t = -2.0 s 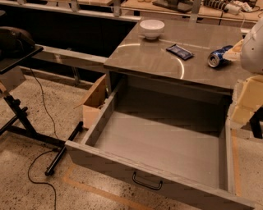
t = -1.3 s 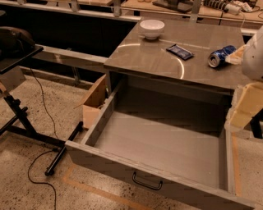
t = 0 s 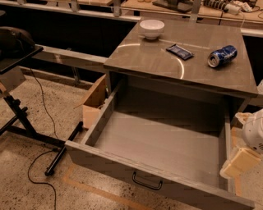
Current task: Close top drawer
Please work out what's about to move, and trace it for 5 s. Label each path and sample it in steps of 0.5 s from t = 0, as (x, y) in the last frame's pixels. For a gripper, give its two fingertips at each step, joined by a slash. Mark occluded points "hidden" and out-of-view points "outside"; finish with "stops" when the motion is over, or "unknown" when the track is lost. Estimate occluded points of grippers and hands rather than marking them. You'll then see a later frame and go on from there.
robot gripper with yellow fingers: (236, 115)/(222, 175) (235, 120)/(223, 176) (234, 134)/(225, 179) (227, 161)/(224, 178) (220, 180)/(219, 186) (213, 192)/(211, 198) (205, 200)/(203, 206) (202, 192)/(201, 198) (205, 186)/(203, 193) (208, 180)/(206, 187) (210, 182)/(208, 189)

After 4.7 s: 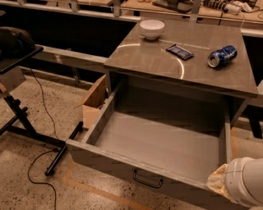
grey drawer with black handle: (162, 137) (162, 137) (162, 137) (162, 137) (163, 135) (163, 134) (165, 128) (167, 119) (169, 112) (171, 104) (172, 99)
robot gripper with yellow fingers: (209, 178)/(207, 185) (211, 184)/(209, 191) (212, 190)/(211, 197) (212, 194)/(211, 200) (208, 191)/(206, 198) (203, 189)/(201, 195) (198, 175)/(197, 181) (195, 157)/(193, 163) (194, 144)/(191, 150) (193, 132)/(191, 138) (190, 123)/(188, 129)

